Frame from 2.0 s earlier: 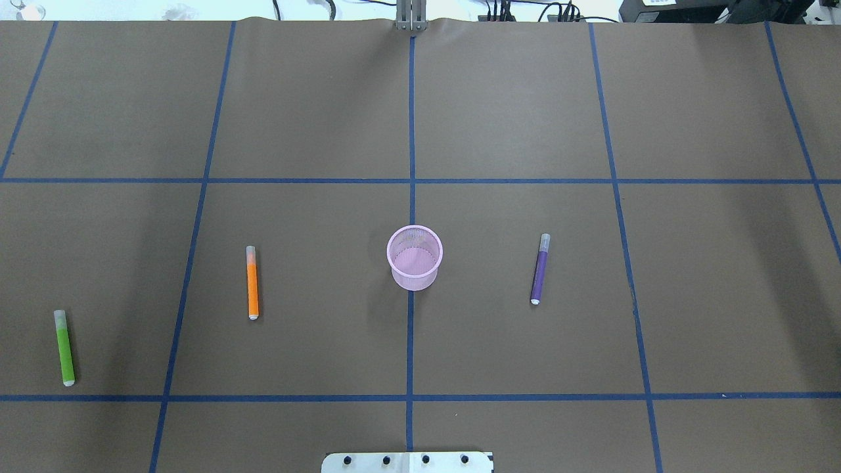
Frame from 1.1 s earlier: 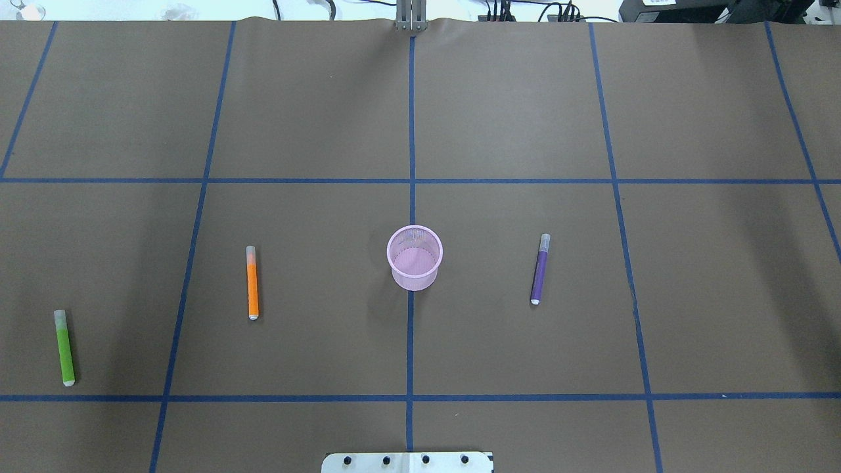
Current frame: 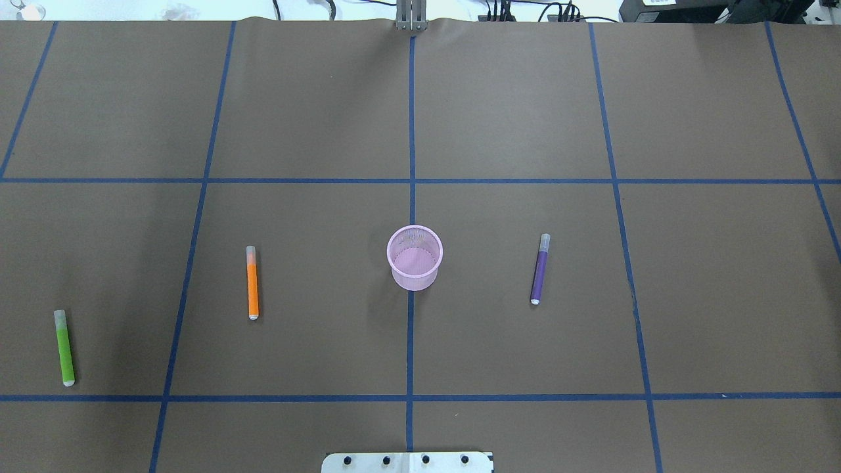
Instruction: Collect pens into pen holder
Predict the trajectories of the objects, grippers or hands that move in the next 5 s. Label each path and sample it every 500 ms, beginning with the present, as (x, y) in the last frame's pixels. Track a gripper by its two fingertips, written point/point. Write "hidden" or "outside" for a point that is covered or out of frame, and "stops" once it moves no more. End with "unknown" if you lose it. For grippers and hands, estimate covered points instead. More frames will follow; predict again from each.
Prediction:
yellow pen: hidden hidden hidden hidden hidden hidden (840, 194) (785, 173) (678, 146) (557, 175) (437, 204)
robot's right gripper: outside outside outside outside outside outside outside (791, 151)/(797, 147) (660, 121)/(665, 118) (496, 131)/(502, 128) (411, 178)/(419, 174)

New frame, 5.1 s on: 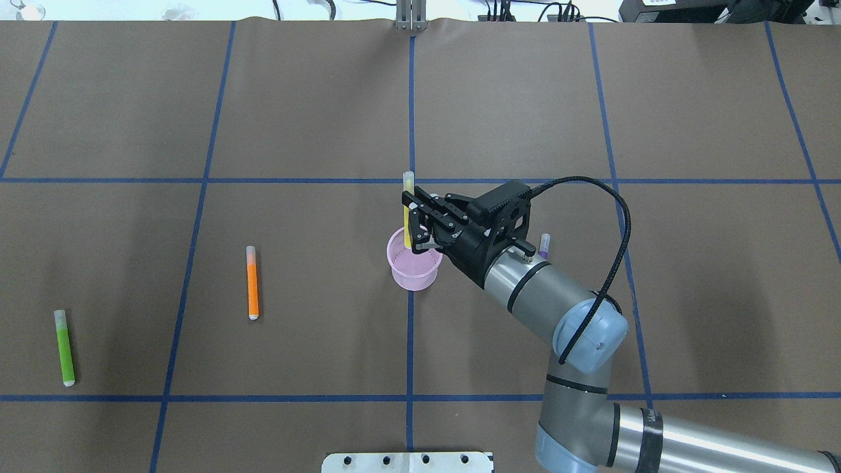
yellow pen: (407, 212) (408, 239) (413, 248) stops
robot's left gripper: outside outside outside outside outside (75, 180)/(117, 184) (168, 214)/(213, 215) (206, 245)/(256, 243) (230, 273)/(276, 272) (241, 278)/(267, 278) (245, 279)/(262, 279)
robot's right gripper: (402, 191)/(410, 188) (397, 224)/(405, 221) (395, 223)/(426, 210) (389, 203)/(441, 186) (447, 153)/(498, 144) (542, 119)/(592, 117) (653, 109)/(702, 100) (722, 127)/(770, 117) (734, 130)/(783, 121) stops

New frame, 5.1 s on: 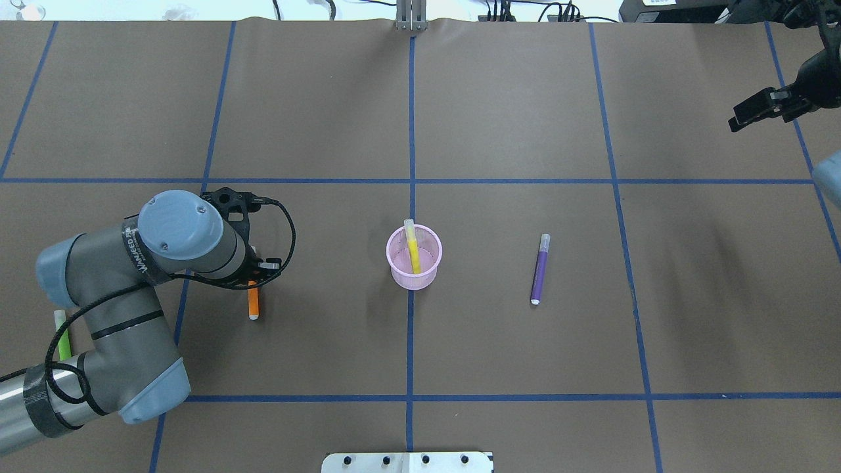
orange pen: (252, 282) (252, 282) (255, 278) (287, 236) (326, 195) (381, 184) (410, 206) (418, 224) (419, 245) stops
robot's left gripper: (245, 279)/(262, 279) (247, 279)/(257, 279) (248, 279)/(257, 279) (258, 250)/(268, 251) (328, 187)/(337, 190) (389, 172)/(396, 176) (412, 199)/(420, 205) (417, 208)/(424, 214) (406, 204)/(435, 226) (399, 199)/(438, 229) (356, 171)/(397, 199)
robot's right gripper: (733, 127)/(782, 118) (733, 127)/(782, 118) (733, 126)/(782, 117) (733, 126)/(782, 117) (734, 124)/(784, 116) (738, 121)/(788, 112) (739, 120)/(789, 112) (739, 120)/(789, 112) (739, 120)/(789, 111) (736, 114)/(786, 106) (722, 106)/(772, 97)

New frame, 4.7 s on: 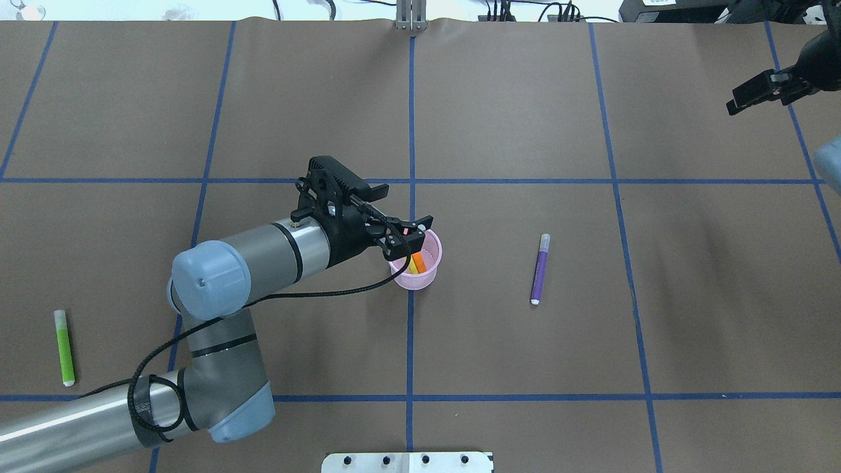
purple pen: (540, 269) (540, 269) (540, 269) (540, 269) (540, 269) (540, 269) (540, 269) (541, 268) (542, 256) (519, 241) (481, 228)
robot's left gripper: (389, 190)/(429, 220) (317, 157)/(359, 185) (210, 145)/(259, 171) (192, 141)/(242, 167) (192, 140)/(243, 166) (189, 135)/(241, 161) (188, 135)/(240, 162) (188, 136)/(239, 163) (188, 136)/(240, 163) (189, 138)/(240, 164) (195, 141)/(246, 168)
robot's right gripper: (731, 110)/(781, 101) (698, 110)/(748, 105) (608, 153)/(660, 159) (547, 220)/(597, 228) (536, 254)/(576, 261) (531, 258)/(563, 263) (527, 256)/(552, 260) (535, 257)/(545, 258) (537, 251)/(546, 253) (528, 197)/(537, 198) (480, 168)/(491, 170)

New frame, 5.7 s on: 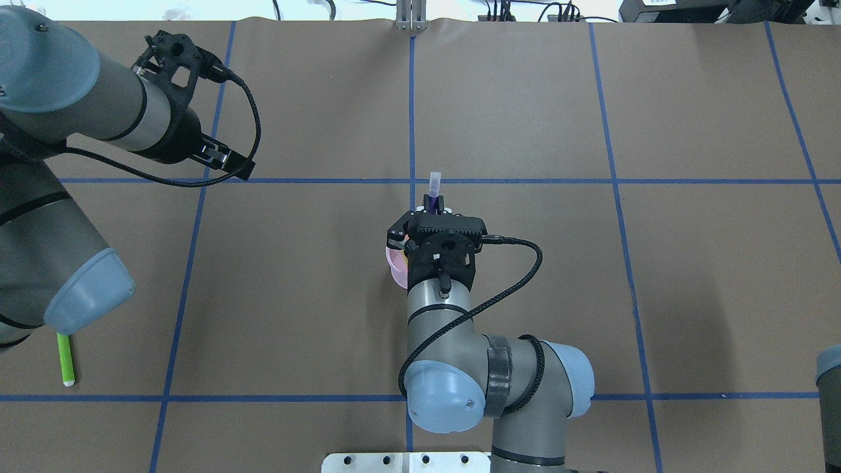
purple pen: (432, 212) (426, 218) (422, 246) stops
robot's left gripper: (196, 146)/(247, 171) (195, 147)/(246, 172) (193, 149)/(245, 172) (163, 179)/(220, 187) (100, 223)/(160, 219) (40, 276)/(99, 266) (15, 318)/(70, 306) (32, 334)/(78, 324) (49, 336)/(76, 331) stops
robot's right gripper: (425, 198)/(436, 198) (415, 210)/(428, 210) (389, 203)/(446, 207) (436, 158)/(491, 164) (557, 112)/(612, 109) (647, 94)/(700, 82) (691, 100)/(740, 83) stops

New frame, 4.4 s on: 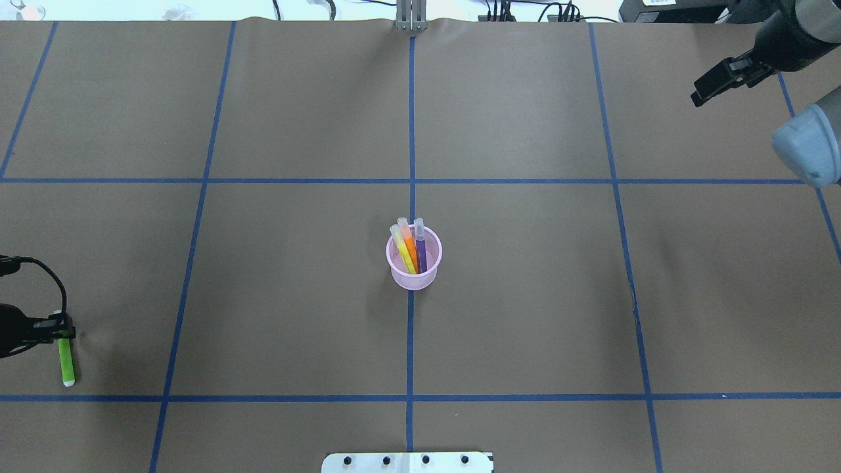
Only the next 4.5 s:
green pen: (64, 348) (64, 348) (64, 348) (90, 325) (184, 253) (300, 216) (391, 216) (410, 215) (410, 236) (410, 248)
robot's left gripper: (51, 337)/(73, 332) (53, 337)/(70, 334) (58, 338)/(70, 335) (73, 326)/(83, 325) (186, 232)/(195, 235) (302, 202)/(311, 206) (401, 198)/(410, 203) (413, 196)/(421, 202) (409, 197)/(430, 211) (396, 192)/(439, 222)

